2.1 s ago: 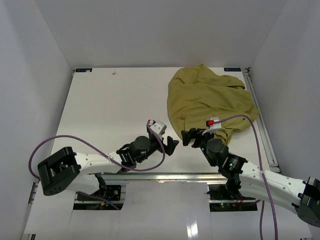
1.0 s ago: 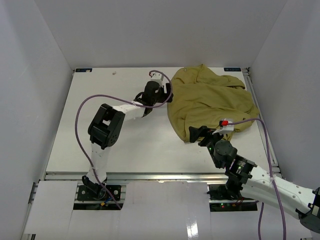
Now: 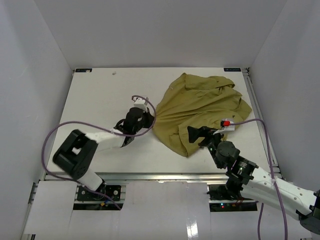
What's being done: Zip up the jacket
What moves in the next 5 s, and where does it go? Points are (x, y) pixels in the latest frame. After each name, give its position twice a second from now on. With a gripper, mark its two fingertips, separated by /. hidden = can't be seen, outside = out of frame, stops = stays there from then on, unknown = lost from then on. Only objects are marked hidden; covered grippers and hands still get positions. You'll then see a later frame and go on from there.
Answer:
olive green jacket: (199, 113) (188, 126) (187, 125) (188, 122) stops
robot's left gripper: (154, 117)/(154, 117) (151, 150)/(157, 152) (157, 133)/(171, 137) (161, 129)/(176, 134) (153, 134)/(166, 138) (149, 129)/(163, 133) (148, 130)/(162, 133) stops
robot's right gripper: (188, 126)/(203, 127) (185, 129)/(198, 131) (195, 140)/(204, 142) (206, 121)/(216, 124) (194, 119)/(203, 120) (187, 135)/(197, 135) (196, 137)/(196, 137) (190, 137)/(197, 137) (191, 141)/(196, 141) (193, 138)/(193, 138) (191, 134)/(191, 134)

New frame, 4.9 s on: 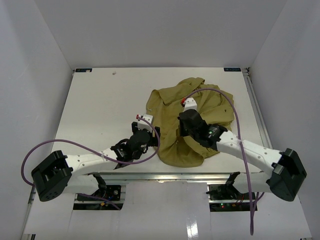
robot's left gripper: (145, 129)/(160, 133) (146, 130)/(160, 134) (146, 130)/(160, 134) (147, 129)/(161, 132) (147, 128)/(161, 131) (147, 128)/(161, 132) (147, 128)/(161, 132) (150, 130)/(163, 134) (162, 133)/(172, 139) (172, 139)/(179, 146) (179, 144)/(183, 148)
robot's right gripper: (180, 126)/(180, 126) (205, 150)/(210, 151) (203, 139)/(208, 140) (188, 145)/(194, 145) (186, 145)/(192, 145) (187, 145)/(190, 145) (187, 145)/(187, 145) (185, 136)/(185, 136) (183, 135)/(183, 135) (183, 146)/(183, 146) (183, 146)/(183, 146)

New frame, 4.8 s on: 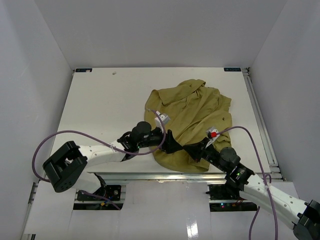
robot's left gripper: (177, 143)/(183, 148) (180, 145)/(183, 147) (180, 145)/(182, 147) stops

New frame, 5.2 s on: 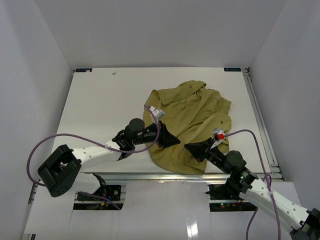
olive green jacket: (186, 126) (186, 127) (183, 128) (183, 128) (183, 128) (183, 128) (182, 128) (182, 134) (180, 136) stops
robot's left gripper: (178, 139)/(180, 141) (168, 130)/(175, 133) (158, 110)/(166, 110) (158, 98)/(166, 98) (158, 96)/(162, 96) (162, 94)/(162, 94) (155, 95)/(155, 95) (145, 127)/(145, 127) (154, 142)/(154, 142) (139, 139)/(144, 137) (145, 124)/(155, 124)
robot's right gripper: (185, 145)/(185, 145) (186, 141)/(186, 141) (192, 140)/(192, 140) (192, 141)/(192, 141) (192, 141)/(192, 141) (192, 141)/(192, 141) (196, 137)/(196, 137) (192, 138)/(192, 138) (193, 131)/(193, 131) stops

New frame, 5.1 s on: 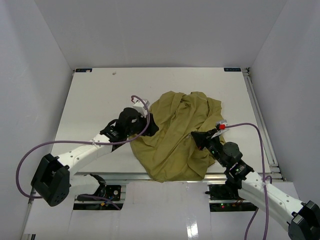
robot's left gripper: (150, 126)/(159, 128) (152, 137)/(160, 141) (150, 138)/(157, 141) (146, 135)/(154, 138) (145, 133)/(154, 136) (152, 136)/(159, 140) (153, 139)/(158, 143) (153, 139)/(156, 141) (151, 140)/(155, 142) (154, 138)/(156, 139) (155, 137)/(160, 139)

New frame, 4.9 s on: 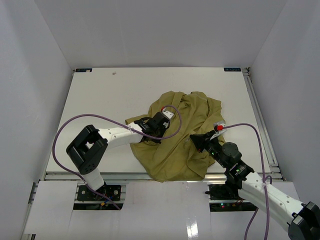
robot's left gripper: (157, 137)/(158, 138) (154, 139)/(157, 141) (156, 140)/(156, 140) (157, 137)/(158, 138) (155, 137)/(158, 139) (154, 137)/(158, 139) (153, 138)/(158, 141) (153, 139)/(158, 141) (154, 139)/(154, 139) (165, 129)/(165, 129) (177, 128)/(177, 128)
robot's right gripper: (190, 135)/(190, 135) (190, 136)/(190, 136) (190, 137)/(190, 137) (189, 137)/(189, 137) (189, 136)/(189, 136) (189, 136)/(189, 136) (189, 136)/(189, 136) (190, 136)/(190, 136) (190, 136)/(190, 136) (186, 139)/(186, 139) (178, 141)/(178, 141)

